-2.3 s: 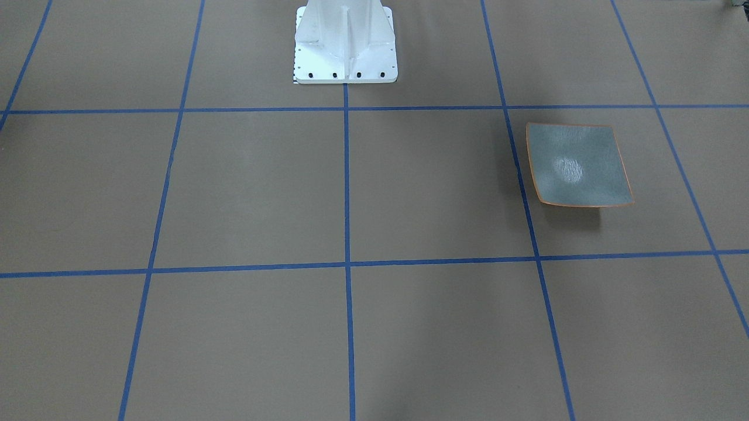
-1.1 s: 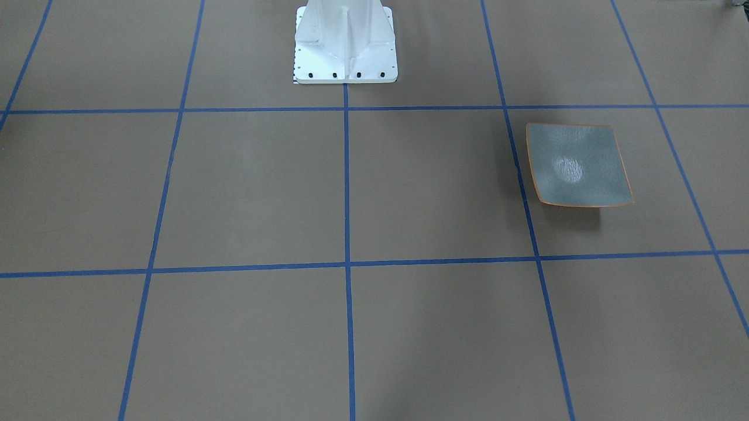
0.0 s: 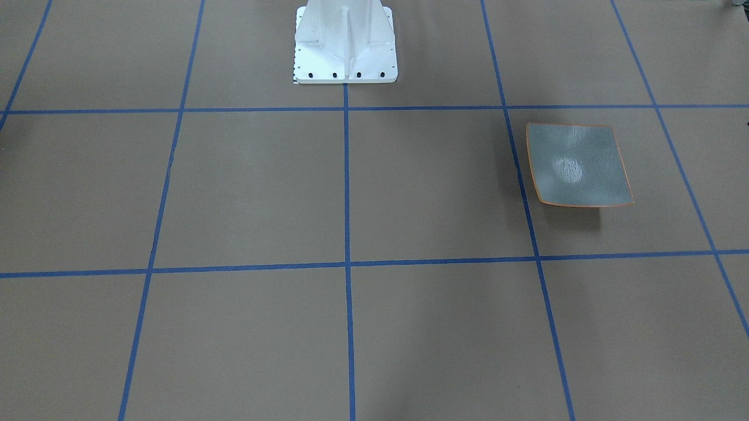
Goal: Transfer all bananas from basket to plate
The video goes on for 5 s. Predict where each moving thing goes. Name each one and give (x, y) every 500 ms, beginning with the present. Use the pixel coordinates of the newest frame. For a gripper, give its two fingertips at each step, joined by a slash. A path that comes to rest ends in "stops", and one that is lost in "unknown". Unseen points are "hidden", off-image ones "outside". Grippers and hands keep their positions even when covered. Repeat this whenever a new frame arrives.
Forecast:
small yellow banana: hidden hidden hidden (179, 226) (216, 210) (267, 187) (291, 171) (299, 166) (303, 163) stops
robot's left gripper: outside outside/(717, 139) (658, 154)/(619, 152) (526, 159)/(484, 160) (428, 162)/(384, 165) (361, 164)/(314, 168) (347, 170)/(300, 175) (332, 167)/(286, 175) (324, 167)/(280, 175) (309, 173)/(288, 178) (306, 171)/(287, 175)
robot's right gripper: outside outside outside (128, 200)/(111, 206) (243, 169)/(226, 174) (284, 141)/(268, 147) (295, 132)/(279, 139) (302, 129)/(286, 136) (306, 126)/(289, 134) (305, 125)/(289, 133) (304, 124)/(283, 134)

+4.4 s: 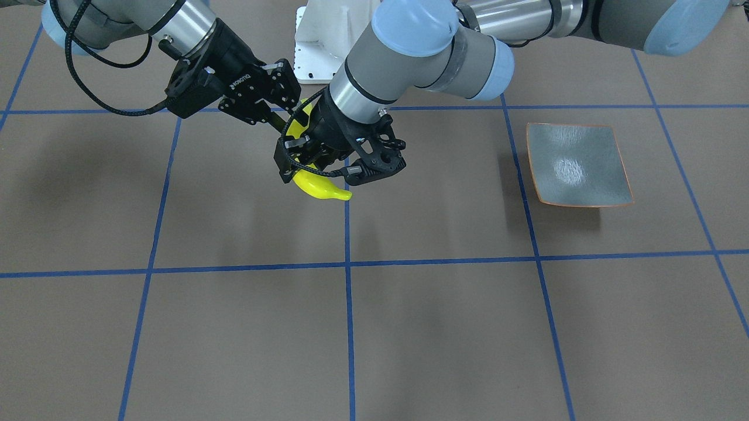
small yellow banana: (305, 161) (305, 159) (315, 158) (360, 160) (451, 162) (542, 164) (609, 166) (606, 167) (603, 168) (598, 168) (591, 167)
robot's left gripper: (316, 170)/(282, 178) (307, 172)/(288, 176) (307, 172)/(288, 176) (362, 170)/(345, 173) (490, 170)/(477, 173) (593, 174)/(579, 177) (608, 180)/(594, 184) (610, 183)/(596, 187) (601, 180)/(587, 185) (608, 178)/(584, 184) (606, 170)/(575, 175)
robot's right gripper: (306, 125)/(289, 133) (304, 126)/(287, 134) (296, 106)/(258, 125) (242, 106)/(206, 123) (171, 152)/(134, 159) (136, 183)/(98, 185) (119, 194)/(80, 194) (119, 196)/(81, 196) (118, 196)/(79, 196) (108, 196)/(71, 196) (92, 194)/(56, 193)

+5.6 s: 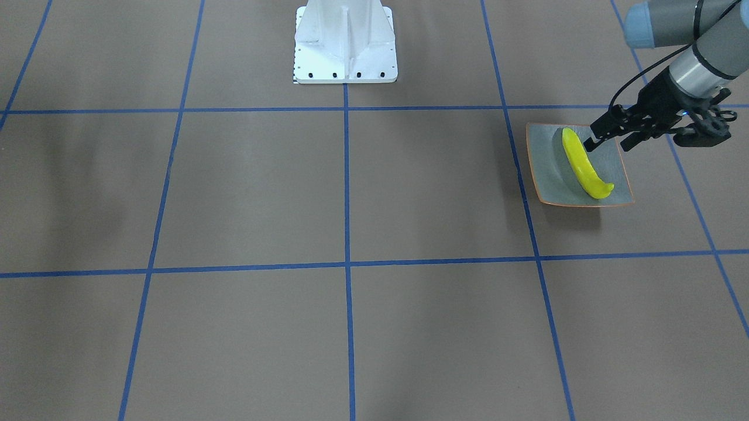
robot's left gripper: (619, 149)/(585, 149) (642, 150)/(607, 148) (644, 150)/(609, 148) stops

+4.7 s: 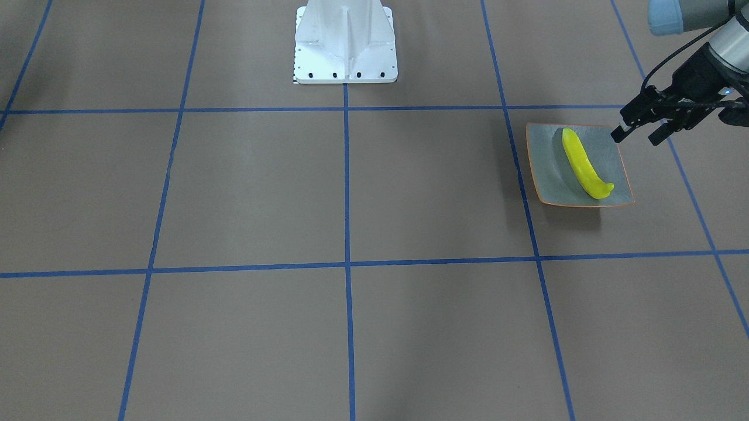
large yellow banana: hidden hidden hidden (140, 200) (200, 192) (283, 180) (305, 173) (312, 168) (316, 163) (315, 160) (324, 159)
robot's left gripper: (649, 143)/(614, 140) (641, 147)/(606, 146) (595, 171)/(562, 176) (513, 174)/(477, 182) (435, 172)/(396, 182) (377, 173)/(335, 184) (351, 187)/(310, 199) (343, 192)/(303, 205) (333, 196)/(300, 205) (322, 198)/(303, 203) (329, 198)/(310, 204)
robot's right gripper: outside outside outside (83, 175)/(66, 177) (242, 164)/(224, 164) (293, 153)/(276, 153) (310, 145)/(293, 144) (317, 139)/(301, 138) (319, 136)/(304, 135) (319, 136)/(302, 135) (274, 134)/(248, 137)

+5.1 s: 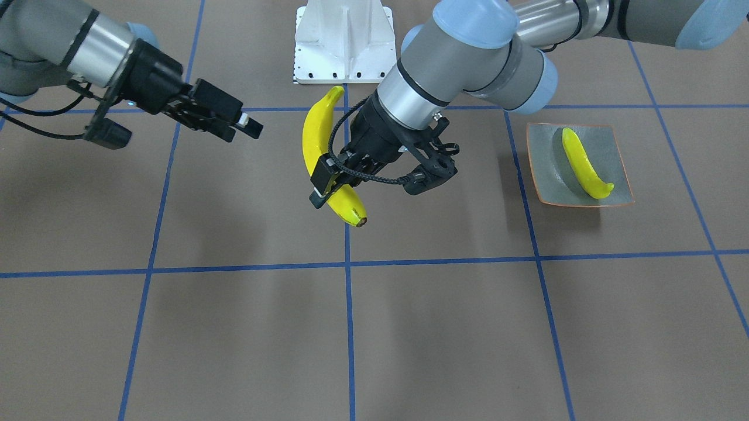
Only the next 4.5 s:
large yellow banana: (325, 159) (422, 146) (514, 135) (541, 148) (568, 160) (570, 164) stops
robot's left gripper: (333, 198)/(314, 203) (417, 177)/(403, 181) (513, 168)/(500, 171) (552, 181)/(539, 185) (580, 188)/(567, 194) (590, 186)/(576, 192) (587, 187)/(574, 193) (590, 185)/(570, 193) (594, 178)/(564, 188) (609, 160)/(579, 165)
robot's right gripper: (259, 136)/(234, 139) (117, 166)/(96, 170) (44, 200)/(20, 202) (23, 206)/(0, 207) (19, 210)/outside (18, 210)/outside (18, 210)/outside (14, 211)/outside outside outside

